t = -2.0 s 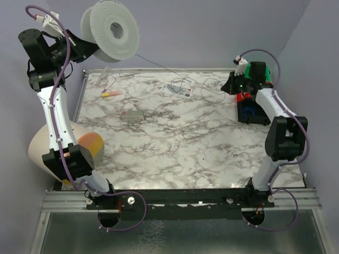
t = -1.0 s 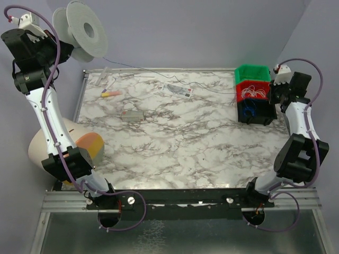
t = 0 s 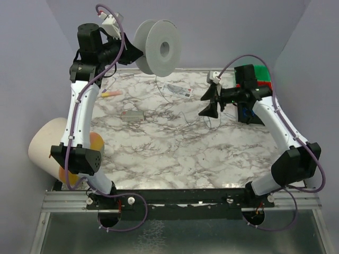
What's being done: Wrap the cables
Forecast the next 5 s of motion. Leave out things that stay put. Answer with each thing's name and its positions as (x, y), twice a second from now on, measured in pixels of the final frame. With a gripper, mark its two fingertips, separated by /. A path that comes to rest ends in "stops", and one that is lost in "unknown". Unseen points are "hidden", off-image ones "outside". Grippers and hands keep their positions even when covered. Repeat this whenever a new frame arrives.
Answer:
white cable spool: (157, 48) (168, 50) (171, 49) (172, 49) (172, 61) (171, 81) (172, 86) (170, 83) (166, 75) (166, 71) (173, 77)
thin blue cable: (186, 110) (195, 117) (197, 120) (199, 121) (203, 123) (210, 124) (206, 119) (195, 119) (189, 123) (187, 125) (188, 110)
robot's left gripper: (142, 52)/(142, 52) (153, 53)/(153, 53) (154, 53)/(154, 53) (156, 53)/(156, 53) (154, 62)/(154, 62) (154, 79)/(154, 79) (159, 87)/(159, 87) (159, 83)/(159, 83) (157, 80)/(157, 80) (153, 74)/(153, 74) (158, 78)/(158, 78)
robot's right gripper: (199, 114)/(200, 100) (175, 110)/(177, 97) (168, 115)/(171, 103) (164, 114)/(166, 110) (191, 94)/(191, 94) (196, 80)/(196, 80) (192, 75)/(192, 75) (166, 97)/(166, 97) (165, 119)/(165, 119) (176, 118)/(176, 118) (196, 93)/(196, 93)

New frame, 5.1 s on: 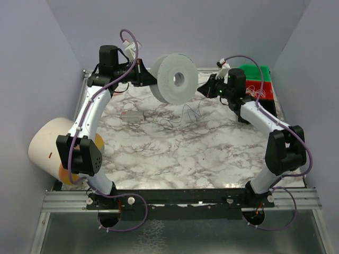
white cable spool: (174, 79) (186, 88) (182, 90) (176, 89) (183, 93) (177, 89) (177, 77) (171, 70) (177, 73) (187, 86) (192, 99)
thin blue cable: (188, 107) (202, 96) (202, 91) (199, 98) (194, 104) (183, 115) (182, 114) (186, 111) (201, 101) (204, 101) (209, 101)
robot's left gripper: (158, 81)/(158, 81) (170, 92)/(170, 92) (168, 93)/(168, 93) (161, 86)/(161, 86) (172, 93)/(172, 93) (168, 91)/(168, 91) (164, 80)/(164, 80) (155, 69)/(155, 69) (158, 71)/(158, 71) (173, 86)/(173, 86) (180, 97)/(180, 97)
robot's right gripper: (199, 88)/(199, 88) (212, 72)/(212, 72) (220, 62)/(220, 62) (211, 81)/(211, 81) (186, 80)/(186, 80) (168, 104)/(168, 104) (163, 119)/(163, 119) (171, 124)/(171, 124) (199, 98)/(199, 98) (221, 70)/(221, 70) (240, 65)/(240, 65)

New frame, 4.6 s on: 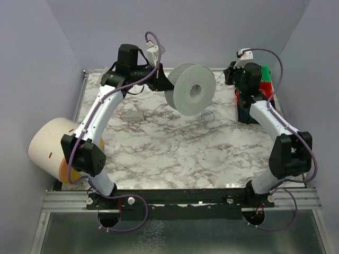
white cable spool: (190, 89) (192, 102) (193, 111) (183, 99) (179, 98) (179, 102) (178, 100) (177, 98) (178, 92) (180, 84) (182, 75)
thin blue cable: (205, 101) (210, 101) (214, 101) (208, 100) (207, 105) (205, 111) (198, 114) (191, 118) (186, 116) (183, 110) (180, 105)
robot's left gripper: (174, 87)/(174, 87) (181, 99)/(181, 99) (179, 107)/(179, 107) (171, 93)/(171, 93) (166, 90)/(166, 90) (174, 112)/(174, 112) (168, 103)/(168, 103) (168, 97)/(168, 97) (166, 96)/(166, 96) (172, 77)/(172, 77) (172, 72)/(172, 72)
robot's right gripper: (227, 70)/(227, 70) (241, 65)/(241, 65) (243, 56)/(243, 56) (224, 73)/(224, 73) (224, 86)/(224, 86) (234, 82)/(234, 82) (233, 91)/(233, 91) (216, 106)/(216, 106) (196, 120)/(196, 120) (188, 118)/(188, 118) (184, 118)/(185, 108)

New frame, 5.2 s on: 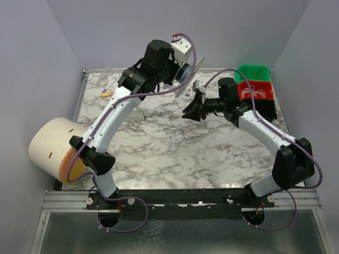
white cable spool: (183, 72) (185, 80) (189, 92) (189, 102) (186, 84) (184, 68) (183, 64) (184, 64) (183, 68) (180, 85) (173, 86)
thin blue cable: (179, 103) (188, 101) (194, 99) (186, 117) (182, 113) (183, 102) (182, 99) (183, 99) (187, 97) (194, 89) (194, 91)
robot's left gripper: (173, 72)/(173, 72) (168, 66)/(168, 66) (174, 85)/(174, 85) (178, 100)/(178, 100) (175, 77)/(175, 77) (172, 62)/(172, 62) (172, 62)/(172, 62) (172, 62)/(172, 62) (174, 65)/(174, 65) (172, 84)/(172, 84) (161, 82)/(161, 82)
robot's right gripper: (182, 116)/(182, 113) (185, 116)/(185, 116) (206, 87)/(206, 87) (228, 74)/(228, 74) (211, 109)/(216, 101) (193, 132)/(192, 117) (188, 142)/(185, 126) (179, 145)/(179, 131) (194, 116)/(194, 116) (223, 83)/(223, 83) (218, 86)/(218, 86)

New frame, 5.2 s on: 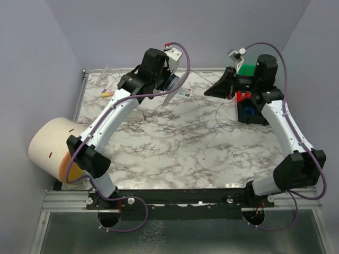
white cable spool: (171, 83) (170, 78) (173, 75) (184, 84) (177, 87) (182, 94) (182, 91) (176, 86) (170, 86) stops
thin blue cable: (192, 93) (181, 101) (179, 98) (192, 93) (188, 90) (191, 94) (188, 92) (177, 87) (170, 87) stops
robot's left gripper: (161, 79)/(161, 79) (160, 75)/(160, 75) (162, 72)/(162, 72) (170, 79)/(170, 79) (164, 82)/(164, 82) (170, 89)/(170, 89) (172, 87)/(172, 87) (168, 84)/(168, 84) (157, 82)/(157, 82) (150, 80)/(150, 80) (153, 76)/(153, 76)
robot's right gripper: (204, 94)/(204, 94) (177, 117)/(177, 117) (175, 128)/(175, 128) (197, 106)/(197, 106) (205, 93)/(205, 93) (203, 92)/(203, 92) (195, 90)/(195, 90) (174, 102)/(174, 102) (169, 116)/(169, 116) (171, 121)/(171, 121) (185, 115)/(185, 115)

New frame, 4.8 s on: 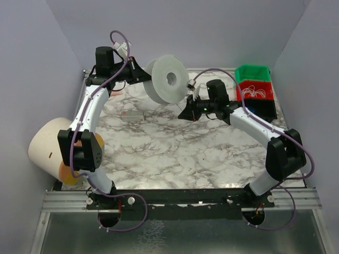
white cable spool: (166, 79) (172, 92) (178, 103) (184, 110) (189, 117) (191, 120) (189, 114) (186, 107) (187, 108) (188, 106) (188, 102)
thin blue cable: (168, 83) (173, 93) (178, 103) (184, 109) (190, 116) (192, 119) (189, 113) (186, 107) (187, 108) (188, 106) (188, 102)
robot's left gripper: (152, 77)/(152, 77) (154, 80)/(154, 80) (168, 101)/(168, 101) (169, 104)/(169, 104) (176, 111)/(176, 111) (179, 115)/(179, 115) (175, 112)/(175, 112) (174, 112)/(174, 112) (176, 114)/(176, 114) stops
robot's right gripper: (180, 117)/(180, 117) (193, 108)/(193, 108) (197, 102)/(197, 102) (197, 101)/(197, 101) (196, 110)/(196, 110) (197, 111)/(197, 111) (190, 100)/(190, 100) (182, 108)/(182, 108) (179, 116)/(179, 116) (177, 117)/(177, 117) (182, 118)/(182, 118)

